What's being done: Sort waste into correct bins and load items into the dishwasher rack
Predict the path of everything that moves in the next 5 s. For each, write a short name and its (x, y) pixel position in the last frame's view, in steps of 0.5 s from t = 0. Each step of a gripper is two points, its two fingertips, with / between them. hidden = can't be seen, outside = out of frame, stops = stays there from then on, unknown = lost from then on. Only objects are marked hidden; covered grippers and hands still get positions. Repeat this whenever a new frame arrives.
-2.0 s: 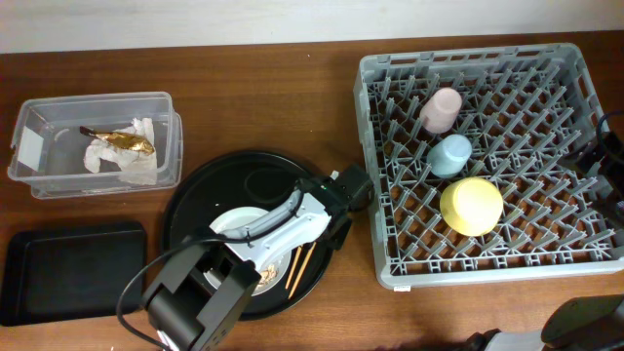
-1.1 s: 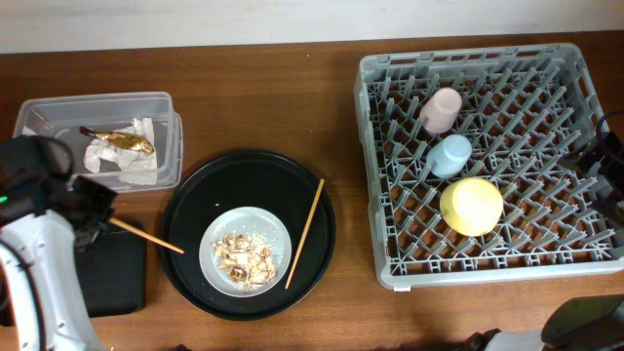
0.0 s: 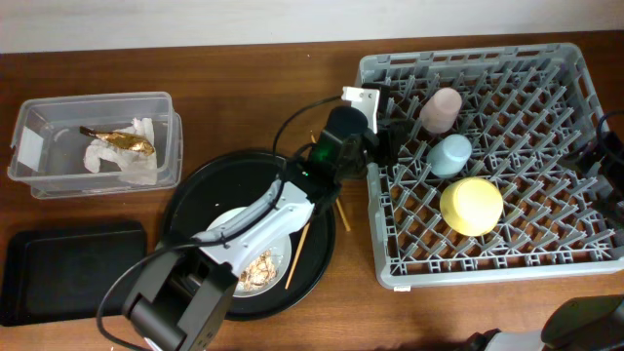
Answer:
wooden chopstick: (331, 181) (351, 176) (351, 176) (351, 176) (351, 176) (349, 177) (346, 180) (368, 171) (401, 157) (414, 151) (414, 151)
robot's left gripper: (404, 122)/(409, 122) (172, 167)/(210, 135) (104, 224)/(137, 180) stops
robot's right gripper: (560, 161)/(592, 201) (560, 160)/(592, 201) (463, 139)/(495, 156) (332, 154)/(357, 143) (326, 155)/(346, 147) (335, 157)/(348, 152) (330, 163)/(338, 160) (345, 111)/(345, 111) (413, 108)/(431, 107) (408, 108)/(428, 110) (414, 111)/(431, 115)

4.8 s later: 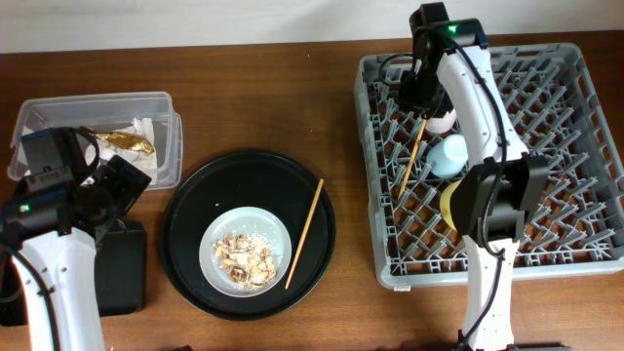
wooden chopstick: (304, 234) (304, 234) (304, 234) (304, 234) (304, 234) (304, 234) (304, 234) (304, 234) (304, 234) (304, 234) (319, 220)
robot's right gripper: (408, 112)/(426, 115) (418, 110)/(433, 113) (426, 115)/(427, 115) (400, 113)/(411, 113) (408, 100)/(434, 101) (446, 88)/(448, 88) (433, 107)/(434, 107) (357, 133)/(357, 133) (302, 202)/(317, 204) (305, 219)/(318, 221) (315, 183)/(315, 183)

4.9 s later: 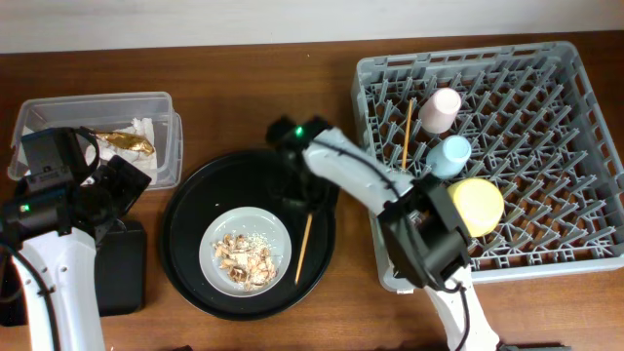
wooden chopstick: (308, 228) (365, 186) (399, 160) stops
small grey plate: (246, 252) (246, 252) (246, 252) (246, 252) (246, 252) (246, 252) (246, 252) (230, 251) (153, 205) (84, 224) (77, 236)
food scraps: (246, 261) (246, 261) (246, 261) (246, 261) (246, 261) (246, 261) (246, 261) (232, 264) (163, 218) (90, 244) (81, 267)
robot's left gripper: (103, 224)/(137, 180) (103, 225)/(137, 180) (104, 225)/(137, 180) (104, 225)/(137, 180) (163, 221)/(198, 185) (268, 243)/(292, 236) (282, 240)/(296, 236) (273, 248)/(273, 248) (210, 187)/(210, 187) (94, 187)/(94, 187) (81, 188)/(81, 188)
robot's right gripper: (312, 212)/(313, 212) (420, 111)/(428, 112) (416, 137)/(422, 138) (432, 168)/(492, 171) (461, 161)/(522, 172) stops

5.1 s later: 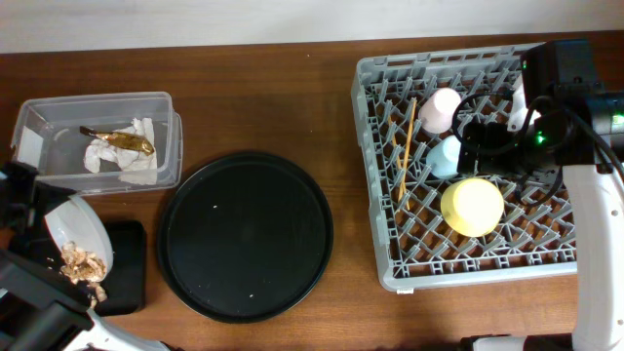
small grey plate: (78, 237) (77, 232) (78, 229) (74, 218) (90, 220) (161, 230) (220, 223) (252, 225) (258, 230) stops
robot's left gripper: (76, 192)/(76, 192) (61, 190)/(61, 190) (53, 188)/(53, 188) (52, 187)/(52, 187) (51, 189)/(51, 189) (164, 200)/(164, 200) (283, 207)/(283, 207) (285, 217)/(299, 214) (215, 175)/(236, 167) (57, 221)/(102, 174) (57, 221)/(102, 175)
robot's right gripper: (462, 160)/(522, 171) (461, 160)/(522, 171) (461, 161)/(522, 171) (461, 160)/(522, 171) (461, 160)/(522, 171) (461, 160)/(522, 171) (462, 160)/(523, 171) (462, 160)/(523, 171) (462, 161)/(523, 171) (461, 151)/(521, 162) (310, 187)/(343, 182)

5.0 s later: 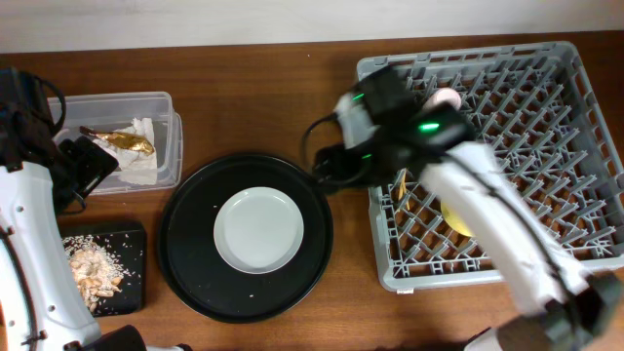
small grey plate: (258, 230) (258, 230) (258, 230) (315, 167) (427, 88) (411, 90) (396, 92) (386, 94) stops
robot's right gripper: (310, 187)/(343, 182) (284, 235)/(307, 232) (300, 237)/(305, 236) (362, 163)/(363, 164) (471, 97)/(471, 97) (424, 111)/(427, 111) (386, 86)/(454, 87) (446, 242)/(512, 232) (462, 231)/(527, 232) (449, 218)/(494, 221) (441, 210)/(485, 213)

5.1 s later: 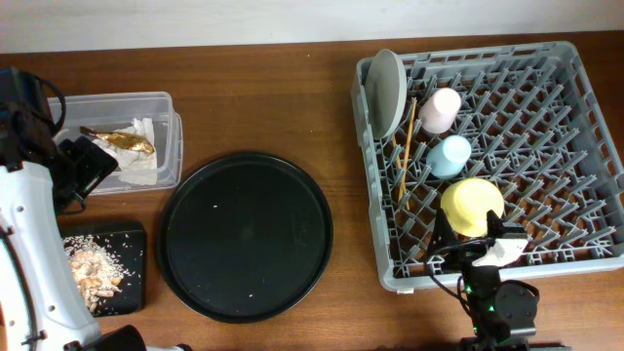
robot's left gripper: (56, 221)/(101, 175) (56, 221)/(101, 175) (56, 221)/(101, 175) (62, 234)/(110, 190) (134, 247)/(174, 216) (167, 244)/(209, 230) (162, 231)/(212, 227) (156, 225)/(209, 222) stops

